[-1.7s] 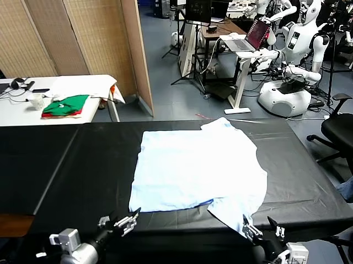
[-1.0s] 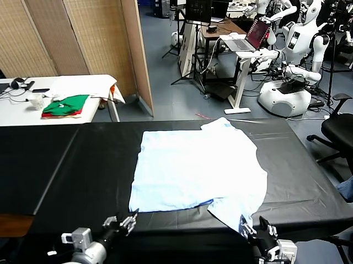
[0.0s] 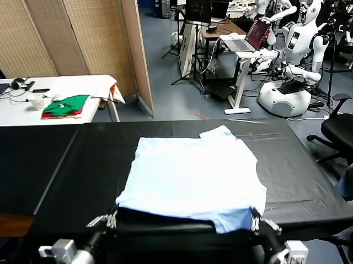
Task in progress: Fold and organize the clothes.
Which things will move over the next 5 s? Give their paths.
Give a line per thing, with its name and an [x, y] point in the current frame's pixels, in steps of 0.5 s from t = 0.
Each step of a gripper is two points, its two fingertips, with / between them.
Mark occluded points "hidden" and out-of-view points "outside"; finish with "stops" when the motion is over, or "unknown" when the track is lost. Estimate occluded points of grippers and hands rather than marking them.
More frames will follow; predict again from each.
light blue T-shirt: [196, 177] [196, 171] [196, 165] [196, 164] [196, 164] [190, 169] [181, 174] [177, 180] [173, 185] stops
left gripper: [115, 206]/[118, 204] [122, 191]/[126, 189] [130, 176]/[133, 174] [120, 178]/[140, 178] [121, 188]/[140, 186] [115, 197]/[126, 194] [108, 205]/[111, 202] [96, 200]/[110, 198] [83, 196]/[109, 194] [98, 165]/[118, 167] [109, 153]/[124, 157]
right gripper: [250, 207]/[254, 207] [245, 189]/[248, 189] [239, 170]/[243, 170] [238, 182]/[256, 180] [246, 191]/[264, 190] [248, 196]/[259, 196] [249, 200]/[252, 200] [241, 190]/[255, 188] [234, 180]/[258, 177] [220, 157]/[239, 153] [208, 147]/[223, 143]

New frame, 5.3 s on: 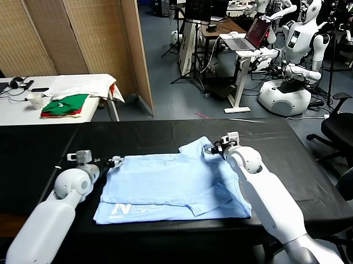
light blue T-shirt: [173, 185] [173, 185] [173, 185] [173, 187] [173, 191] [173, 194] [173, 196] [173, 196] [173, 195] [172, 193] [172, 191]
left gripper: [113, 153]/[125, 157] [114, 158]/[117, 159] [112, 158]/[115, 159] [108, 159]/[111, 160] [105, 167]/[110, 168] [99, 175]/[109, 176] [94, 183]/[109, 184] [99, 176]/[121, 176] [104, 176]/[118, 177] [106, 175]/[113, 175] [96, 172]/[115, 171]
right gripper: [204, 147]/[217, 142] [208, 147]/[211, 145] [212, 144]/[215, 143] [223, 151]/[226, 150] [229, 167]/[234, 165] [225, 175]/[234, 172] [221, 183]/[235, 178] [222, 166]/[241, 164] [221, 165]/[233, 164] [226, 164]/[233, 163] [226, 164]/[242, 164]

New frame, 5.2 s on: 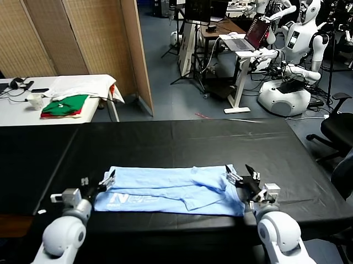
light blue T-shirt: [172, 190] [172, 190] [172, 190] [156, 190] [154, 189] [152, 188] [155, 188] [159, 189] stops
left gripper: [93, 170]/[115, 169] [94, 186]/[117, 183] [108, 188]/[110, 186] [91, 190]/[93, 189] [115, 185]/[117, 184] [138, 179]/[141, 178] [156, 178]/[159, 177] [171, 179]/[175, 177] [176, 177]/[185, 174] [149, 174]/[170, 171] [117, 177]/[142, 173]
right gripper: [226, 164]/[245, 164] [228, 169]/[249, 169] [228, 170]/[248, 170] [228, 171]/[248, 171] [231, 178]/[252, 179] [235, 186]/[257, 186] [234, 188]/[256, 188] [232, 189]/[253, 190] [224, 189]/[246, 187] [203, 185]/[223, 180] [186, 181]/[206, 173]

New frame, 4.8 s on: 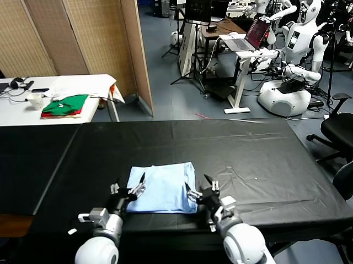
light blue T-shirt: [161, 189] [161, 189] [161, 189] [161, 189] [143, 187] [114, 182] [86, 178] [101, 183] [128, 190] [136, 191] [149, 190]
left gripper: [120, 175]/[145, 172] [112, 180]/[137, 175] [119, 182]/[135, 178] [126, 183]/[132, 181] [121, 182]/[124, 180] [109, 179]/[113, 178] [97, 176]/[101, 175] [107, 173]/[118, 173] [124, 171]/[142, 170] [115, 169]/[136, 168] [101, 165]/[125, 164]
right gripper: [185, 182]/[204, 174] [189, 178]/[208, 172] [193, 177]/[213, 172] [196, 176]/[217, 171] [199, 179]/[221, 174] [202, 183]/[223, 179] [204, 187]/[226, 183] [192, 188]/[212, 184] [175, 188]/[193, 184] [163, 191]/[177, 188] [182, 191]/[187, 190]

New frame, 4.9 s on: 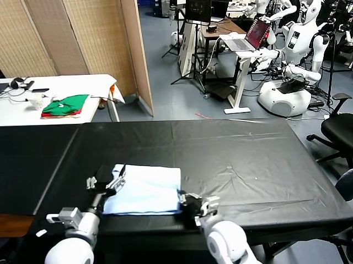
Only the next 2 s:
light blue T-shirt: [144, 191] [172, 188] stops
left gripper: [102, 165]/[125, 164] [99, 167]/[123, 164] [95, 177]/[119, 177] [85, 198]/[113, 195] [84, 220]/[113, 217]
right gripper: [178, 191]/[181, 191] [200, 191]/[210, 189] [211, 186]/[232, 182] [223, 198]/[248, 195] [231, 223]/[258, 222]

